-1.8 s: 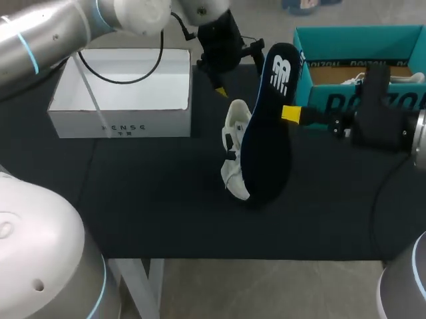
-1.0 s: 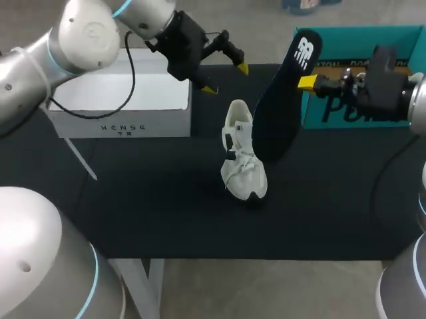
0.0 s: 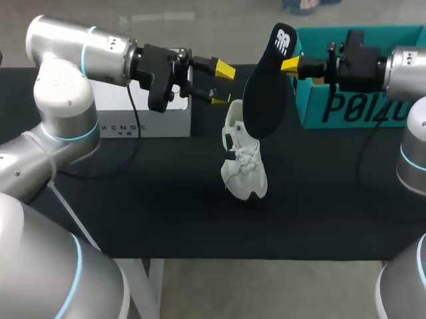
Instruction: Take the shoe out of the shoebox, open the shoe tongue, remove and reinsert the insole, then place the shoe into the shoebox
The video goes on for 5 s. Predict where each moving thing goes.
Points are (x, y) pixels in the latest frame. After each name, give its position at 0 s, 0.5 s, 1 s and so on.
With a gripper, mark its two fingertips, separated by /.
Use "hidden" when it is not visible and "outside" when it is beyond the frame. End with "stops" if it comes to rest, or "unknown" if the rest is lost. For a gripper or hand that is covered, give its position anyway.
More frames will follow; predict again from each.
black and blue insole: (269, 84) (262, 85) (256, 87) (255, 88) (250, 86) (246, 84) (245, 81) (243, 79) (244, 71) (245, 60) (243, 55)
robot's left gripper: (234, 76)/(229, 98) (249, 84)/(245, 103) (250, 98)/(249, 103) (248, 100)/(248, 101) (244, 96)/(243, 97) (241, 89)/(240, 90) (242, 82)/(241, 84) (237, 80)/(236, 82) (237, 80)/(237, 82) (235, 56)/(235, 59) (235, 47)/(235, 49)
robot's right gripper: (282, 67)/(282, 67) (269, 65)/(269, 65) (266, 70)/(267, 70) (269, 70)/(269, 70) (275, 63)/(279, 81) (280, 60)/(282, 85) (293, 56)/(293, 81) (298, 60)/(299, 85) (304, 69)/(306, 93) (305, 71)/(307, 96) (306, 61)/(312, 84)

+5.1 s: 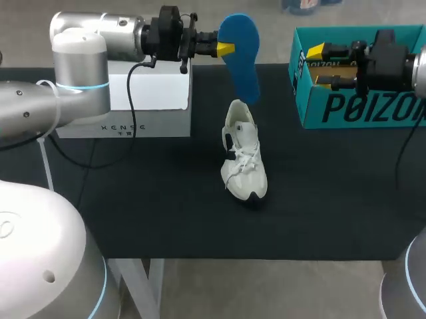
black and blue insole: (242, 55) (242, 60) (248, 75) (250, 77) (252, 78) (251, 73) (251, 67) (253, 64) (256, 63) stops
robot's left gripper: (234, 46)/(234, 47) (237, 47)/(236, 48) (242, 61)/(242, 61) (242, 58)/(241, 57) (249, 57)/(249, 56) (249, 52)/(249, 50) (245, 45)/(245, 43) (248, 40)/(248, 38) (254, 42)/(254, 40) stops
robot's right gripper: (307, 55)/(315, 79) (308, 48)/(319, 75) (311, 47)/(320, 74) (306, 51)/(316, 75) (301, 34)/(320, 57) (289, 18)/(314, 41) (284, 18)/(312, 39) (264, 20)/(301, 31) (247, 19)/(287, 25) (246, 17)/(288, 22) (242, 24)/(283, 25)

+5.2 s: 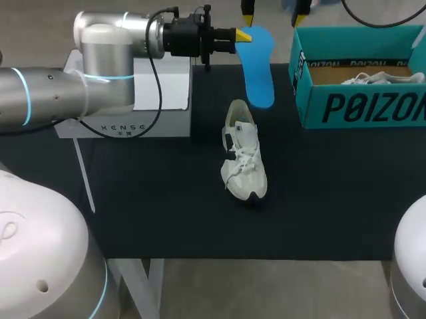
black and blue insole: (257, 64) (254, 64) (248, 64) (243, 63) (241, 61) (241, 60) (242, 56) (241, 45) (243, 39) (252, 35) (256, 31)
robot's left gripper: (251, 43)/(251, 41) (248, 43)/(248, 41) (243, 43)/(243, 41) (239, 42)/(238, 40) (236, 41)/(236, 40) (235, 38)/(235, 36) (240, 36)/(240, 35) (238, 35)/(239, 34) (241, 33)/(242, 33) (248, 32)/(248, 34) (247, 30)/(247, 32)
robot's right gripper: (250, 26)/(290, 26) (245, 21)/(285, 22) outside/(292, 10) (278, 2)/(307, 24) (303, 3)/(319, 34) (304, 5)/(317, 38) (305, 12)/(318, 45) (308, 16)/(321, 49) (312, 19)/(325, 53) (313, 23)/(326, 57) (314, 25)/(327, 59)

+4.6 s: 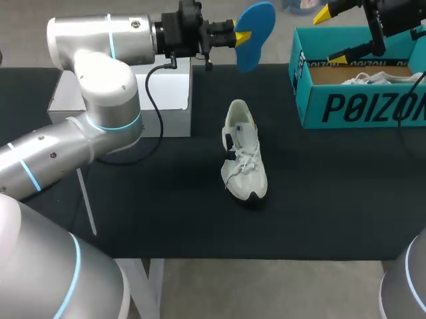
black and blue insole: (254, 34) (257, 30) (260, 27) (262, 23) (267, 15) (270, 12) (272, 11) (274, 12) (277, 13) (285, 9) (287, 5)
robot's left gripper: (250, 33)/(250, 35) (247, 30)/(247, 32) (254, 32)/(254, 35) (258, 33)/(258, 35) (263, 30)/(262, 31) (264, 29)/(264, 30) (267, 28)/(267, 30) (269, 29)/(269, 31) (266, 26)/(263, 49) (242, 24)/(231, 59) (207, 53)/(192, 87)
robot's right gripper: (313, 24)/(326, 58) (315, 22)/(326, 57) (318, 3)/(322, 45) (304, 5)/(304, 46) (286, 11)/(287, 36) (284, 11)/(285, 34) (277, 16)/(278, 32) (276, 25)/(276, 30) (278, 25)/(278, 27) (286, 22)/(286, 24) (291, 11)/(291, 13)

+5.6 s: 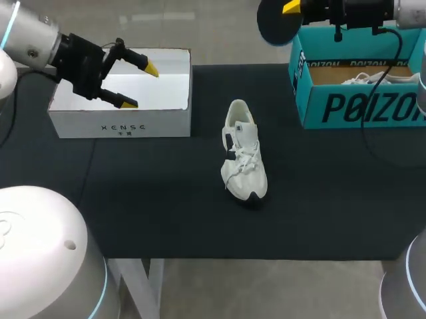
black and blue insole: (280, 3) (277, 2) (276, 1) (274, 0) (264, 0) (254, 0) (255, 0) (255, 0) (253, 2) (248, 13) (243, 31)
robot's left gripper: (157, 77)/(138, 104) (145, 74)/(129, 102) (146, 78)/(129, 106) stops
robot's right gripper: (282, 11)/(283, 13) (280, 12)/(280, 14) (280, 8)/(281, 10) outside outside outside (259, 1)/(260, 2) (259, 5)/(260, 5) (259, 4)/(260, 4) (251, 26)/(252, 26) (246, 48)/(247, 48)

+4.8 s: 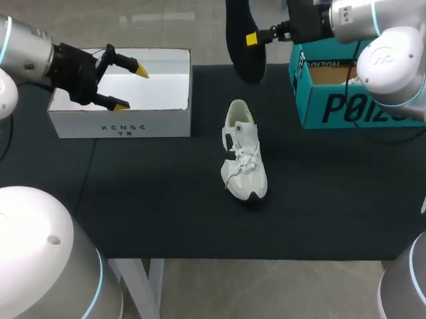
black and blue insole: (243, 27) (243, 37) (242, 46) (243, 52) (242, 57) (241, 69) (242, 81) (241, 87) (241, 94) (242, 100) (242, 106)
robot's right gripper: (247, 41)/(248, 41) (243, 55)/(244, 55) (245, 64)/(246, 64) (246, 72)/(247, 73) (245, 71)/(246, 72) (244, 86)/(245, 86) (245, 96)/(246, 96) (244, 100)/(245, 100) (243, 111)/(244, 111) (243, 124)/(244, 124) (244, 118)/(247, 118)

